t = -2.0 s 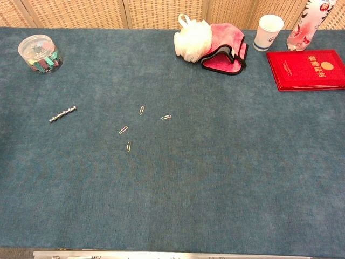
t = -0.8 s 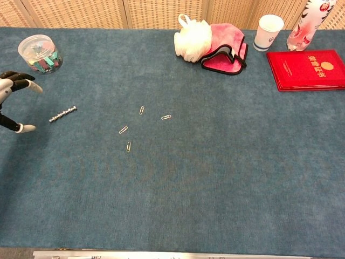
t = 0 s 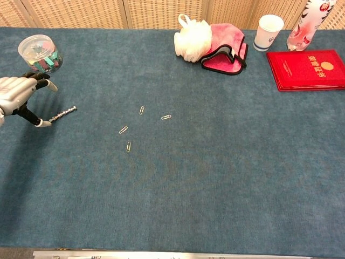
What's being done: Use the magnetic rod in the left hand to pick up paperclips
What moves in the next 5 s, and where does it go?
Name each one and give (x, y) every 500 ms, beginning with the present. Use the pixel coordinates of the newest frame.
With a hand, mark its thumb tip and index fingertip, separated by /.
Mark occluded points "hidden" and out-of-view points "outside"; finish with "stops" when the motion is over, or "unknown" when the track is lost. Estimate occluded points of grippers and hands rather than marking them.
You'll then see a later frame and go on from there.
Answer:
left robot hand: (51, 124)/(57, 90) (52, 126)/(58, 93) (51, 125)/(56, 94) (50, 120)/(53, 89) (48, 115)/(51, 83) (54, 111)/(57, 78) (60, 118)/(65, 85) (59, 118)/(64, 87) (56, 113)/(59, 83) (58, 117)/(63, 90) (56, 119)/(57, 102)

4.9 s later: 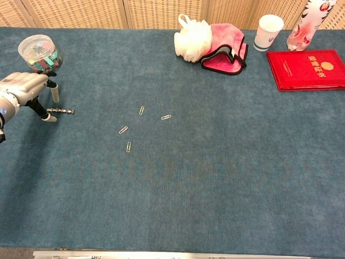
silver beaded magnetic rod: (60, 111) (60, 111) (60, 111) (60, 110) (61, 108) (63, 106) (66, 105) (78, 109) (93, 118) (104, 122) (110, 125)
left robot hand: (56, 119)/(57, 102) (57, 116)/(57, 105) (57, 113)/(57, 107) (56, 113)/(56, 109) (56, 111)/(54, 108) (58, 108)/(56, 104) (61, 106)/(60, 102) (73, 111)/(72, 107) (89, 119)/(87, 115) (101, 123)/(99, 119) (107, 126)/(105, 123)

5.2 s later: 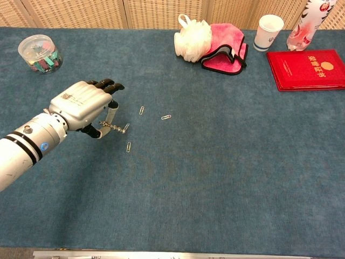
silver beaded magnetic rod: (112, 127) (116, 141) (116, 143) (118, 127) (123, 114) (127, 110) (125, 107) (107, 110) (78, 127) (65, 139) (65, 139)
metal paperclip: (126, 127) (131, 141) (131, 143) (132, 128) (135, 115) (139, 111) (138, 108) (121, 110) (92, 123) (79, 134) (79, 134)
metal paperclip: (128, 147) (128, 147) (128, 145) (129, 129) (133, 116) (137, 112) (136, 109) (118, 111) (90, 125) (78, 135) (78, 135)
metal paperclip: (142, 110) (142, 110) (142, 110) (142, 110) (142, 110) (142, 110) (140, 108) (122, 110) (95, 125) (84, 137) (84, 137)
left robot hand: (109, 128)/(107, 124) (112, 142)/(111, 138) (114, 144)/(112, 140) (115, 129)/(113, 125) (120, 115)/(118, 111) (125, 110)/(123, 107) (123, 108)/(121, 104) (105, 111)/(103, 107) (78, 122)/(77, 116) (50, 126)/(54, 115) (30, 124)/(37, 109)

